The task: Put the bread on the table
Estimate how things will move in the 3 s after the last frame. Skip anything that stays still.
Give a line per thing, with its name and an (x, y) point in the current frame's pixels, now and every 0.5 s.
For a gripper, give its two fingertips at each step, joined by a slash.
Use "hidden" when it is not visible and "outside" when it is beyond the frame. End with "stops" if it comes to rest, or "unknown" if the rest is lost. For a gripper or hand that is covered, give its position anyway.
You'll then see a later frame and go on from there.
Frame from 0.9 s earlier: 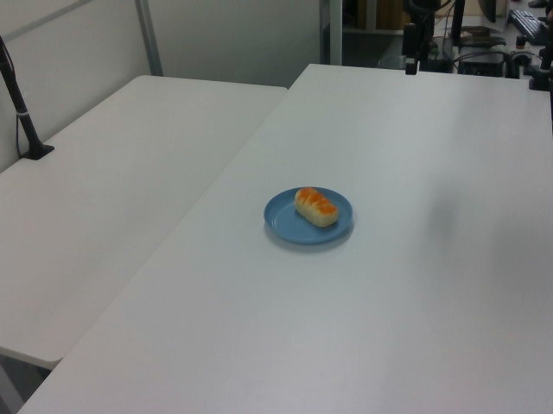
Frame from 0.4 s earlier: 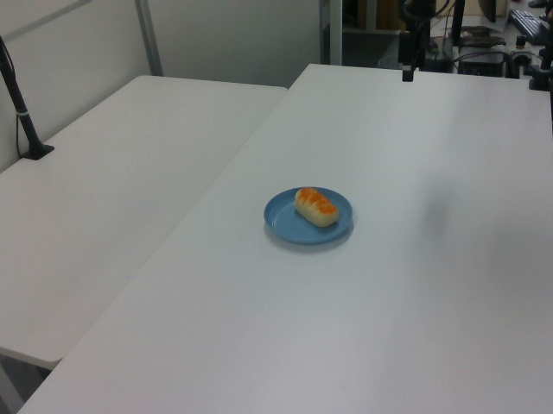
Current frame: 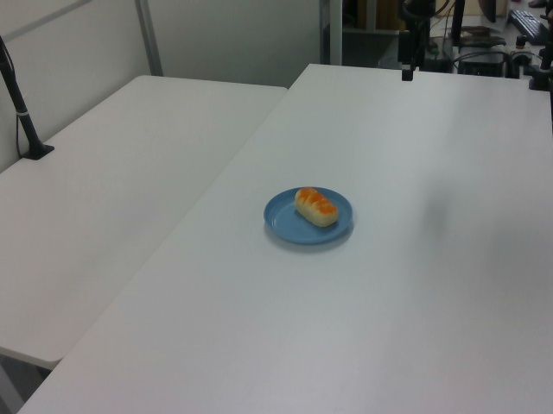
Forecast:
bread roll: (316, 207) (316, 207) (316, 207) (316, 208) (324, 198) (377, 218) (419, 246)
gripper: (419, 68)/(408, 81) (383, 83)/(368, 97) (341, 159)/(318, 174) (329, 201)/(306, 217) (316, 194)/(305, 200) (382, 209)/(377, 220) (422, 237)/(418, 255)

